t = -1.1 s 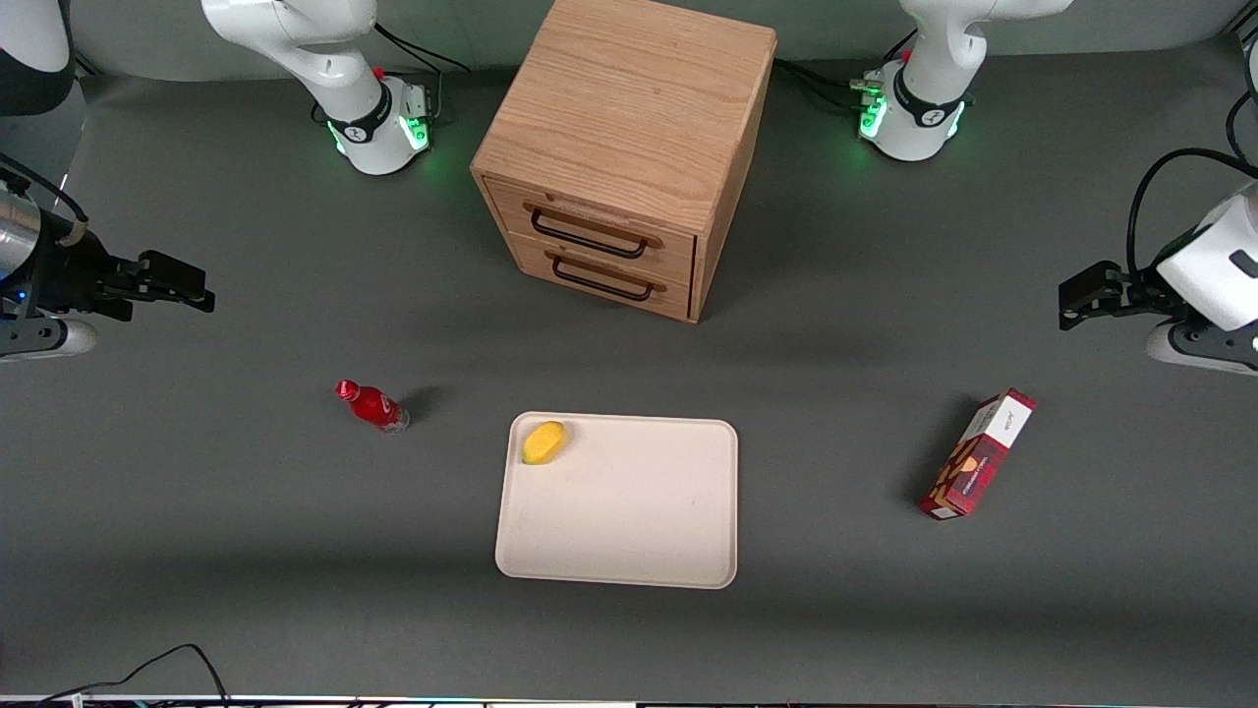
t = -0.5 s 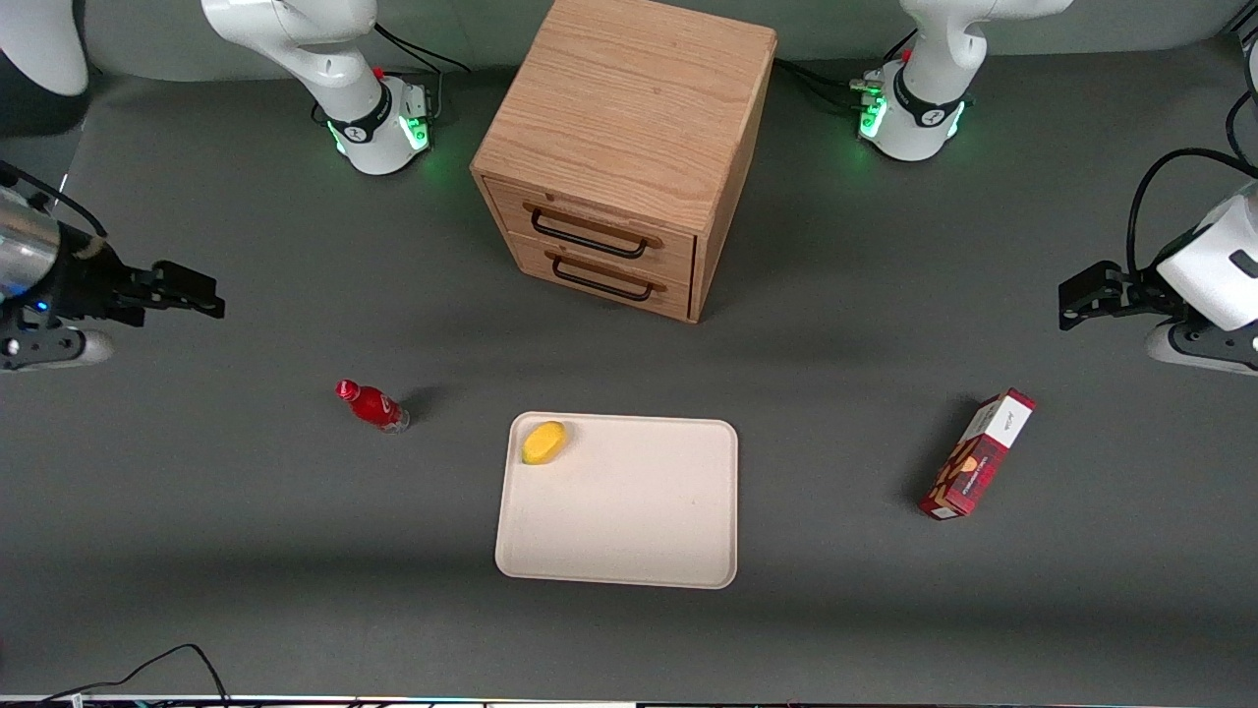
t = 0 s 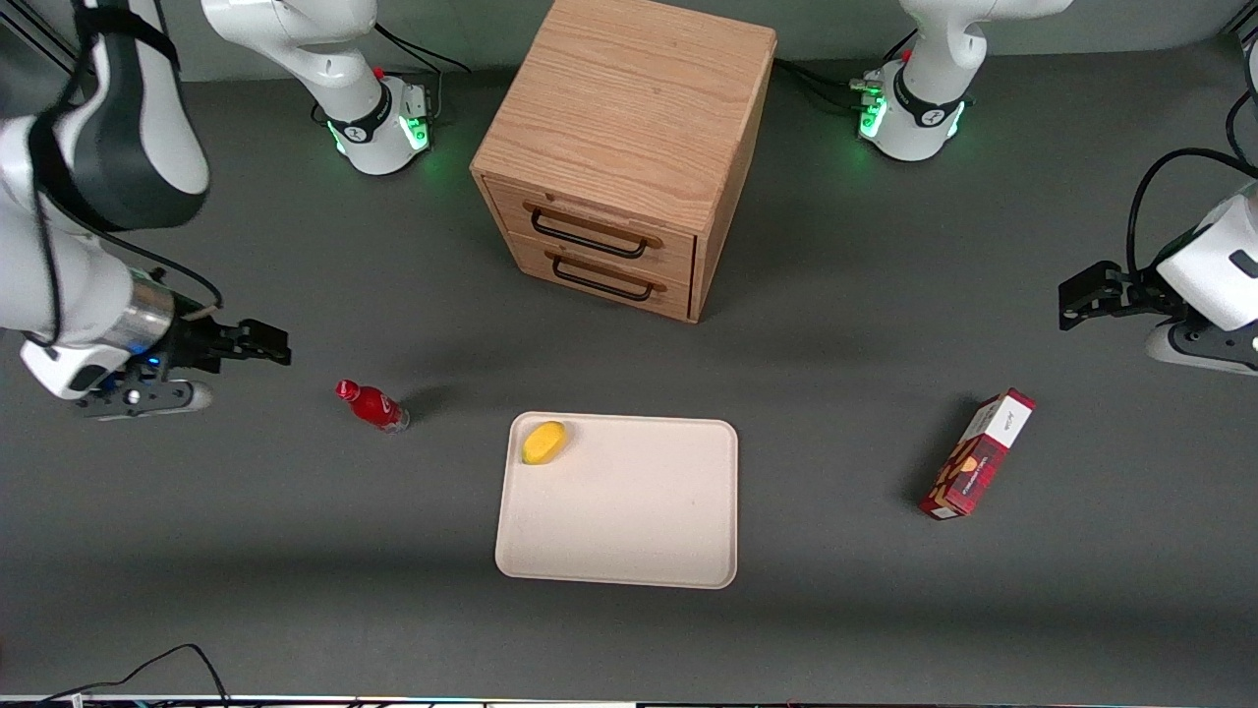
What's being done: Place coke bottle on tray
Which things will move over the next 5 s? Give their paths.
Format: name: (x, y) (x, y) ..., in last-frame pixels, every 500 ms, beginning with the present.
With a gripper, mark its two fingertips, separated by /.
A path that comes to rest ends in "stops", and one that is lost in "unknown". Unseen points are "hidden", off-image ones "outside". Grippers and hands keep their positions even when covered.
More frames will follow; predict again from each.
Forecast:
red coke bottle: (374, 405) (374, 405) (374, 405) (374, 405) (373, 405) (361, 405) (281, 362) (271, 366) (373, 428) (475, 490) (513, 513)
gripper: (223, 366)/(288, 360) (298, 386)/(357, 380) (312, 395)/(368, 388) (323, 395)/(372, 388) (340, 394)/(361, 391) (331, 393)/(351, 391) (232, 344)/(256, 343) (216, 347)/(241, 345) (381, 413)/(404, 413) (460, 486)/(481, 486) (482, 497)/(502, 497)

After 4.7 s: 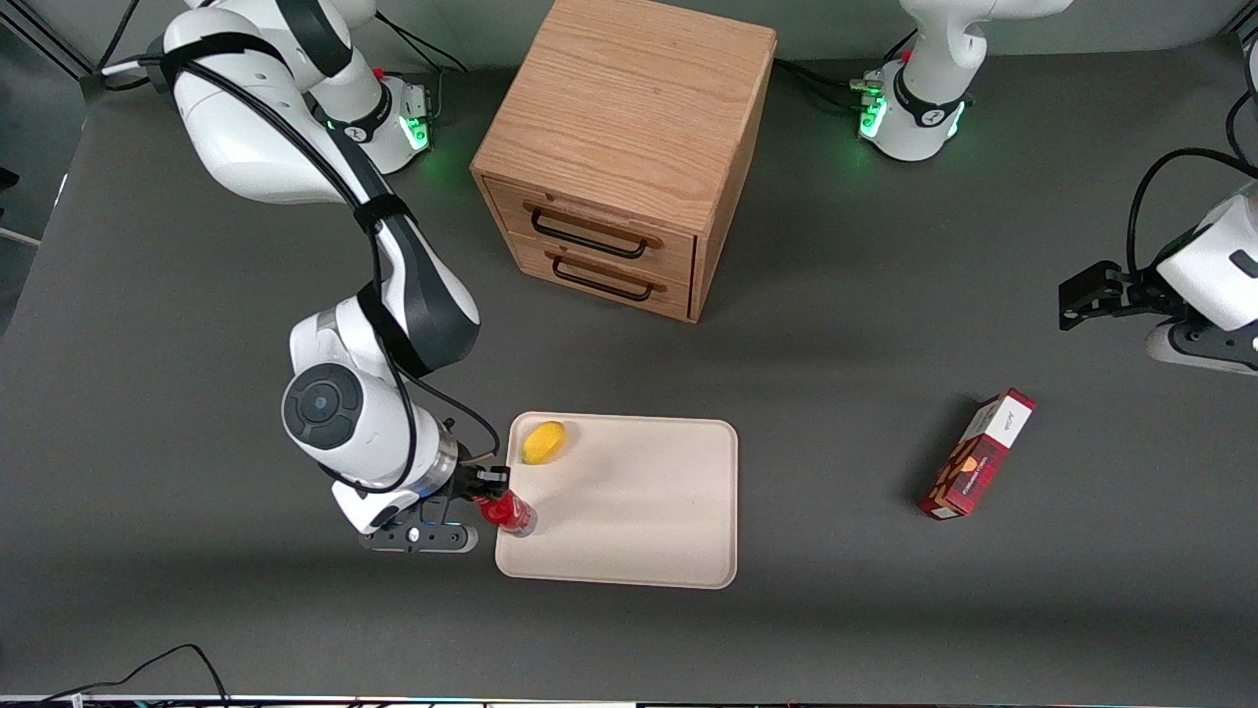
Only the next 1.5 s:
gripper: (473, 494)/(493, 494) (486, 496)/(506, 496) (479, 499)/(514, 500) (430, 486)/(493, 490)

